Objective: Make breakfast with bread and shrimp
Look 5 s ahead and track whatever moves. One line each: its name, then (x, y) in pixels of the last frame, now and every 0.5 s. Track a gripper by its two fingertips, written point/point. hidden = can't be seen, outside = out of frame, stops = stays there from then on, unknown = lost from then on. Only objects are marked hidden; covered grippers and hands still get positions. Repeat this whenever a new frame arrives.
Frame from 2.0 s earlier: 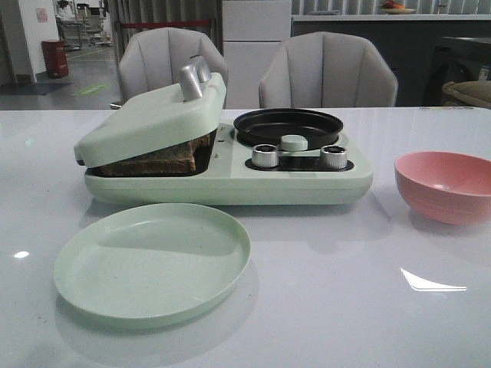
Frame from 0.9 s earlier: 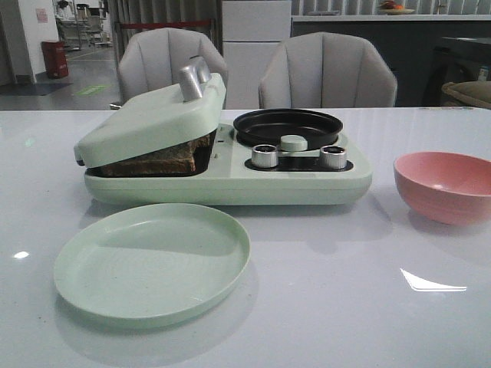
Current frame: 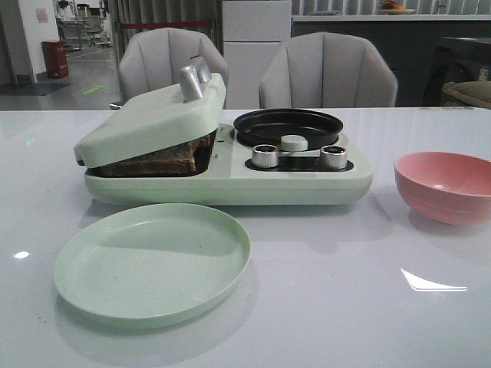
pink bowl: (450, 188) (450, 188) (450, 188) (450, 188) (450, 188) (450, 188) (455, 183) (451, 172) (384, 102) (320, 37) (313, 48)
robot's right gripper: outside outside outside outside outside outside outside outside (437, 118)/(451, 121) (355, 27)/(367, 28) (345, 36)/(358, 35)

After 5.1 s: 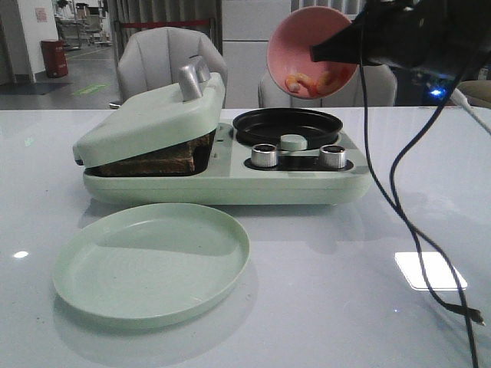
pink bowl: (313, 53) (272, 69) (278, 63) (314, 44) (357, 21) (393, 36) (418, 108) (442, 180) (454, 193) (456, 195) (457, 195)
shrimp: (300, 84) (268, 108) (279, 128) (281, 133) stops
shrimp: (331, 81) (291, 103) (306, 128) (309, 134) stops
robot's right gripper: (347, 40)/(359, 37) (299, 42)/(309, 33) (292, 34)/(298, 20) (323, 15)/(335, 9) outside (477, 20)/outside outside outside outside outside outside

